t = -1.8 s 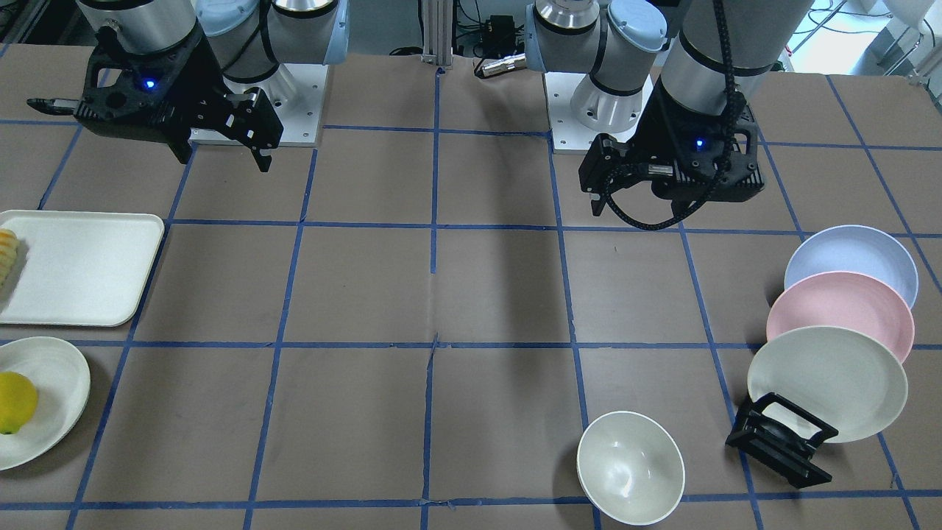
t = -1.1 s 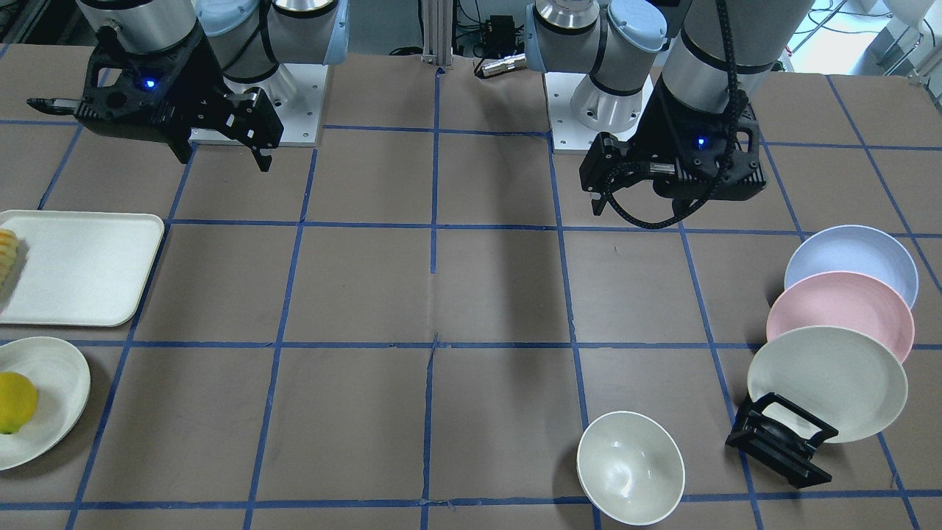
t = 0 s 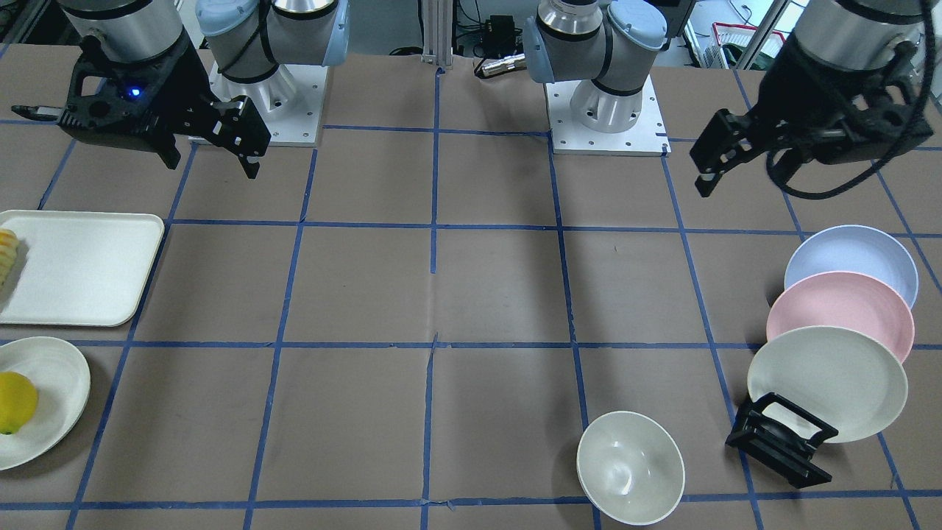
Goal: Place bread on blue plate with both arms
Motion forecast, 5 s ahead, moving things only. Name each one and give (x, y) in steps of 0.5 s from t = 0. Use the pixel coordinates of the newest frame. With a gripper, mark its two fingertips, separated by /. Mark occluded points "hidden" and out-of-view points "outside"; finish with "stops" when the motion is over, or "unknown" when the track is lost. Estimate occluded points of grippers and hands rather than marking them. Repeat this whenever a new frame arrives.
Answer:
blue plate: (851, 277) (851, 277) (851, 277) (851, 277) (851, 277) (851, 277) (855, 261) (863, 236) (871, 211) (794, 230) (638, 291)
ridged yellow bread: (0, 262) (0, 262) (0, 262) (0, 262) (0, 262) (0, 262) (1, 262) (2, 261) (2, 261) (11, 256) (27, 248)
robot's left gripper: (773, 181)/(705, 191) (889, 162)/(840, 188) outside/(919, 214) (935, 212)/(911, 249) (904, 230)/(886, 260) (888, 242)/(885, 246) (899, 227)/(899, 227) outside outside (860, 184)/(860, 184) (688, 279)/(688, 279)
robot's right gripper: (253, 172)/(181, 163) (165, 188)/(96, 179) (47, 189)/outside outside outside outside outside (3, 272)/outside (7, 269)/outside outside outside

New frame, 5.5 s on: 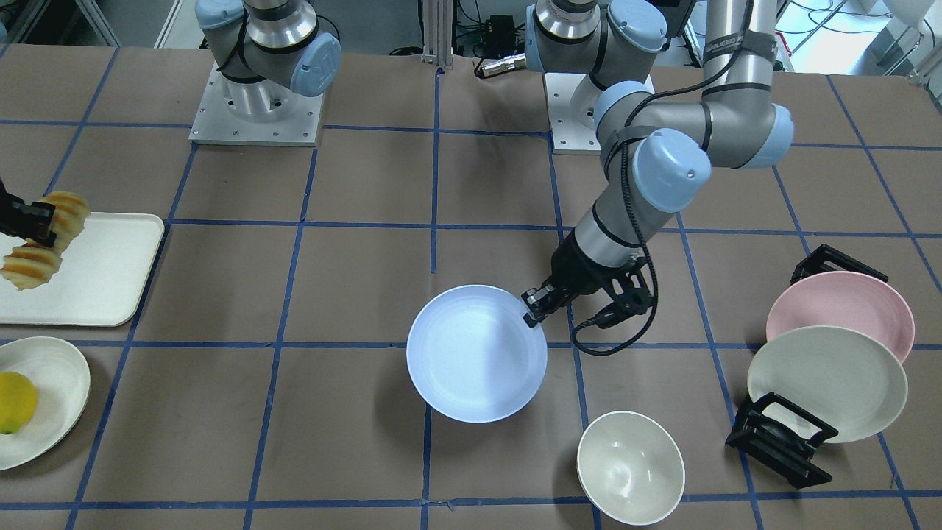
blue plate: (477, 353) (436, 357) stops
ridged yellow bread: (44, 240) (150, 249) (244, 290) (337, 337) (392, 356) (423, 358) (437, 361) stops
robot's left gripper: (535, 321)/(535, 321) (486, 331)/(486, 331) (510, 336)/(488, 344) (583, 300)/(529, 319) (638, 213)/(572, 226) (649, 168)/(582, 180) (653, 171)/(584, 180) stops
robot's right gripper: (49, 241)/(42, 241) (150, 248)/(143, 247) (235, 276)/(229, 275) (330, 334)/(324, 334) (407, 356)/(401, 356) (427, 355)/(421, 355) (441, 356)/(435, 355) (459, 362)/(420, 359) (448, 366)/(390, 360) (354, 327)/(289, 318) (255, 224)/(184, 212)

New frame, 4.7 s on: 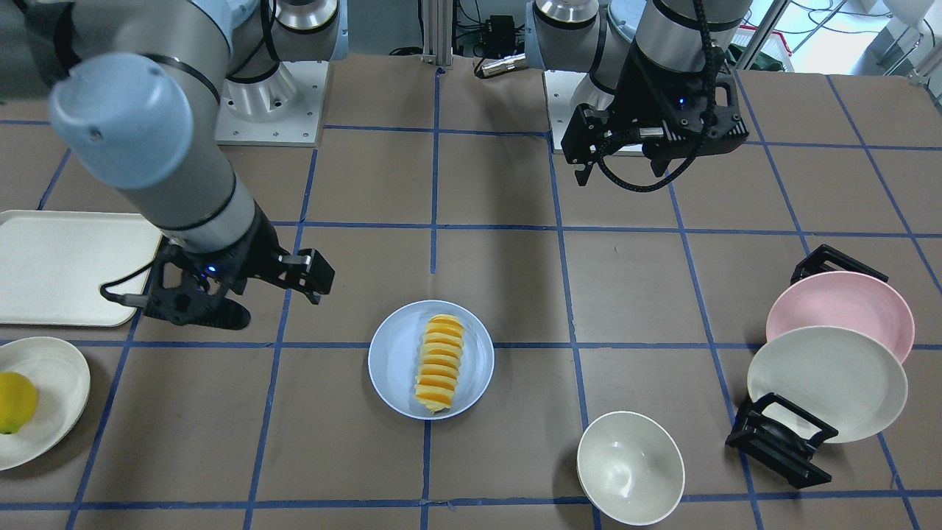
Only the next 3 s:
robot's right gripper: (320, 299)/(252, 289) (235, 186)/(163, 175) (237, 163)/(166, 153) (266, 167)/(195, 154) (272, 165)/(202, 153) (273, 165)/(203, 154) (280, 163)/(211, 153)

